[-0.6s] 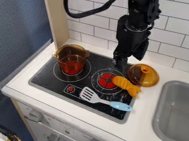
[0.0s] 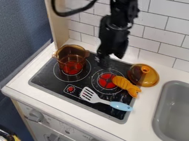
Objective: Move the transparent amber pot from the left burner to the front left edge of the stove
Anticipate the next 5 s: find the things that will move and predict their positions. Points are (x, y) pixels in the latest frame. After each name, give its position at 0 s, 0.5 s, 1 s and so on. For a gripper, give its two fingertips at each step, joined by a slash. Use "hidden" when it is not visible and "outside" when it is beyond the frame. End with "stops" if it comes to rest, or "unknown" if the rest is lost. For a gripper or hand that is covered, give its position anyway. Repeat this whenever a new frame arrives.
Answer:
transparent amber pot: (71, 59) (71, 59) (71, 59) (71, 59) (71, 60) (70, 61) (70, 60) (67, 56) (56, 60) (53, 71) (50, 79)
black robot gripper: (104, 69)/(120, 58) (90, 62)/(104, 50) (76, 55)/(89, 42) (74, 57)/(86, 46) (74, 59)/(83, 51) (76, 58)/(82, 55) (77, 54)/(80, 52) (75, 49)/(78, 47) (65, 53)/(68, 52) (62, 64)/(65, 62) (59, 72)/(62, 71)

